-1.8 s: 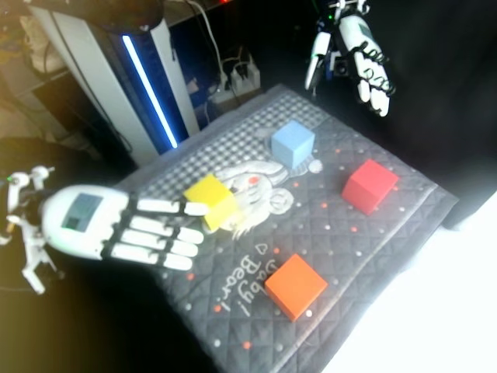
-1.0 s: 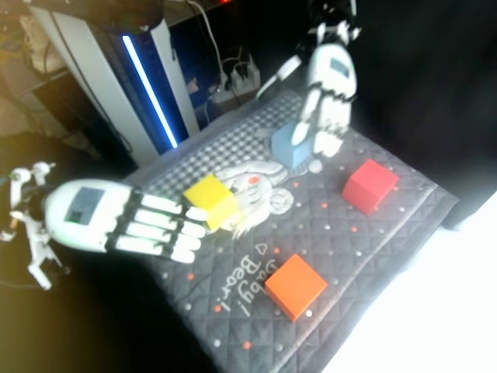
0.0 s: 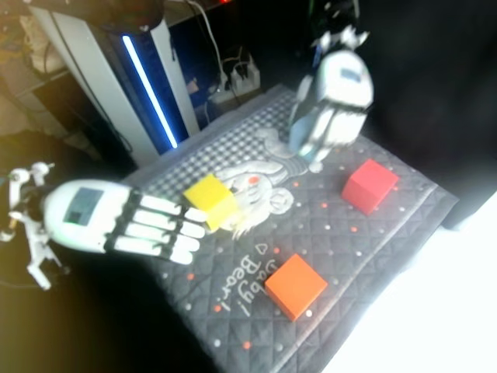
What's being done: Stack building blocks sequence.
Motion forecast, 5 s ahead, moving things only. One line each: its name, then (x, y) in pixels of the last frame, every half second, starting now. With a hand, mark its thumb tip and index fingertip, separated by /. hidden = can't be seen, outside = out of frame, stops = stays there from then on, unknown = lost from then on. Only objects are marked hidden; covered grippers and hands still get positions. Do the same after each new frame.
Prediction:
light blue cube: (311, 136) (361, 114) (390, 138) (387, 159) (386, 162) stops
left robot hand: (148, 207)/(207, 218) (150, 206)/(210, 216) (151, 206)/(210, 215) (151, 207)/(210, 218) (151, 207)/(210, 217) (152, 206)/(211, 216) (152, 206)/(212, 216) (153, 207)/(212, 217) (153, 207)/(213, 217) (156, 184)/(219, 179) (171, 169)/(236, 147)
right robot hand: (290, 127)/(301, 155) (332, 110)/(361, 124) (358, 134)/(392, 155) (356, 154)/(389, 180) (356, 157)/(387, 184) (355, 159)/(385, 186) (353, 161)/(394, 193) (343, 155)/(409, 192) (331, 146)/(422, 184) (295, 100)/(378, 113) (278, 84)/(348, 77)

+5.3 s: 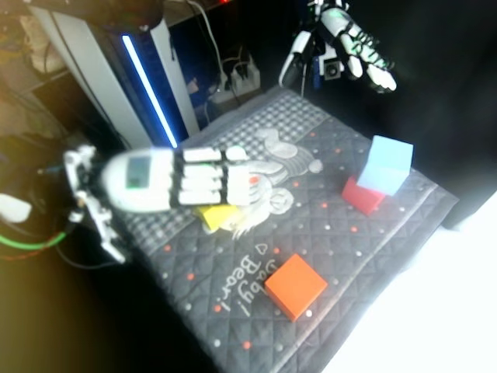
yellow cube: (211, 201) (211, 203) (215, 204) (238, 215) (280, 250) (312, 275) (315, 278) (311, 282) stops
left robot hand: (186, 175)/(247, 154) (189, 185)/(239, 172) (195, 191)/(239, 181) (213, 199)/(266, 188) (250, 228)/(314, 226) (283, 254)/(347, 260) (287, 258)/(348, 260) (283, 261)/(344, 264) (283, 262)/(344, 265) (282, 258)/(357, 266) (281, 250)/(377, 267)
right robot hand: (281, 85)/(357, 77) (284, 90)/(361, 85) (286, 94)/(363, 91) (286, 96)/(363, 94) (285, 96)/(362, 97) (285, 97)/(362, 99) stops

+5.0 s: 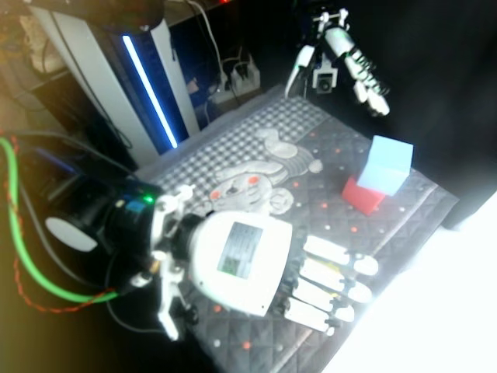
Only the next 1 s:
left robot hand: (281, 250)/(377, 267) (272, 233)/(374, 234) (266, 219)/(371, 207)
right robot hand: (286, 98)/(363, 102) (294, 85)/(373, 71) (300, 75)/(381, 47)

